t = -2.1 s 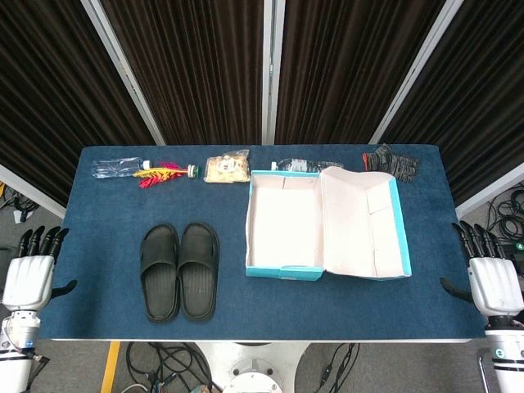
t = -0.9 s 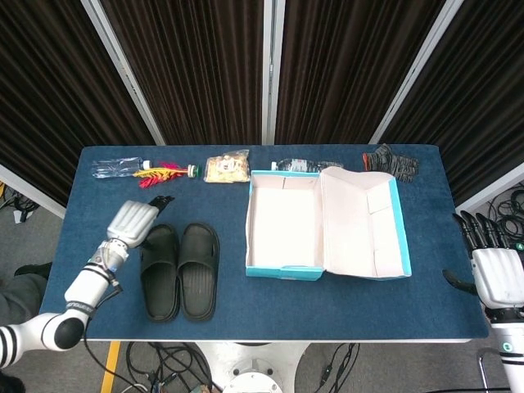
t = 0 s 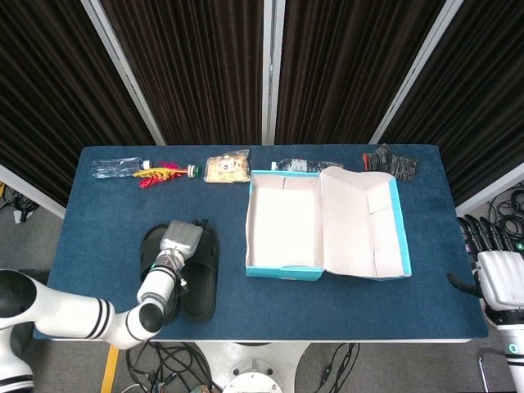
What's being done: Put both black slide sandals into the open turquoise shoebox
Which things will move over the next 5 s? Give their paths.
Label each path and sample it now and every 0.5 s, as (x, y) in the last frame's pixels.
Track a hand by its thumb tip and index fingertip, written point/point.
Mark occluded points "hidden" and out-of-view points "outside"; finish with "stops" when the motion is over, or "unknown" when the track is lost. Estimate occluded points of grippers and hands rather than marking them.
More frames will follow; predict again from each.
black slide sandal: (198, 271) (198, 271) (198, 273) (206, 248) (216, 214) (264, 198) (292, 205) (295, 216) (294, 226) (289, 228) (288, 227)
left robot hand: (195, 259)/(207, 222) (201, 261)/(212, 224) (200, 262)/(208, 230) (199, 240)/(205, 205) (199, 212)/(206, 170) (244, 193)/(251, 155) (274, 199)/(283, 161) (278, 210)/(287, 175) (279, 221)/(289, 186) (273, 224)/(284, 190) (273, 224)/(285, 184)

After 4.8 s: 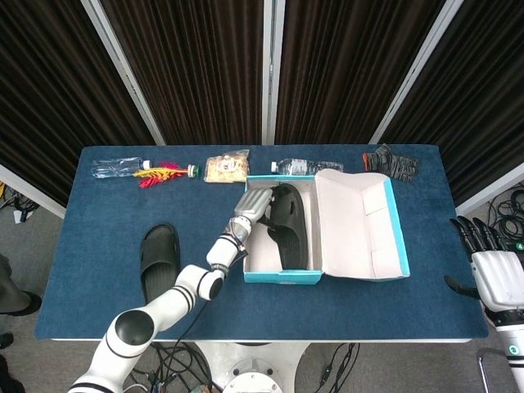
black slide sandal: (161, 272) (161, 272) (161, 272) (161, 272) (161, 272) (161, 272) (163, 270) (185, 231) (238, 202) (271, 205) (266, 213)
left robot hand: (273, 225)/(285, 191) (273, 223)/(285, 174) (268, 223)/(282, 171) (191, 232)/(206, 176) (157, 249)/(173, 204) (154, 260)/(166, 226) (154, 261)/(163, 229) (169, 227)/(176, 189) (220, 196)/(226, 159) (253, 198)/(260, 162) (250, 209)/(258, 172)
right robot hand: (445, 277)/(450, 219) (445, 278)/(450, 220) (445, 278)/(450, 220) (442, 277)/(447, 220) (440, 276)/(443, 220) (438, 277)/(441, 221) stops

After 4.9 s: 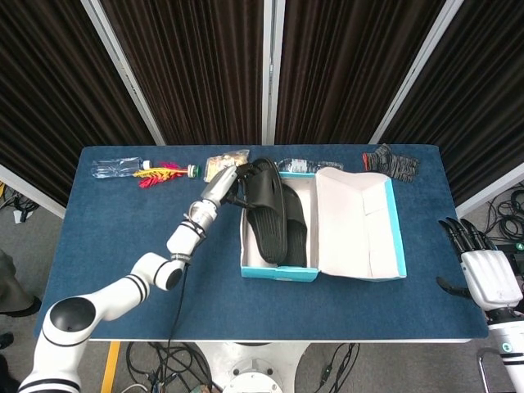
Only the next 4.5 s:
black slide sandal: (266, 210) (265, 221) (262, 227) (258, 226) (256, 223) stops
left robot hand: (250, 206)/(258, 170) (249, 217)/(259, 181) (246, 223)/(258, 188) (244, 227)/(257, 182) (237, 224)/(250, 174) (238, 218)/(255, 175) (240, 219)/(259, 179) (241, 221)/(260, 182) (211, 201)/(218, 171) (130, 215)/(126, 185)
right robot hand: (437, 278)/(439, 221) (437, 278)/(439, 221) (439, 280)/(441, 222) (438, 280)/(441, 223) (439, 280)/(441, 223) (439, 281)/(440, 224) (440, 281)/(442, 224) (440, 281)/(444, 224) (446, 281)/(452, 224) (451, 282)/(461, 227)

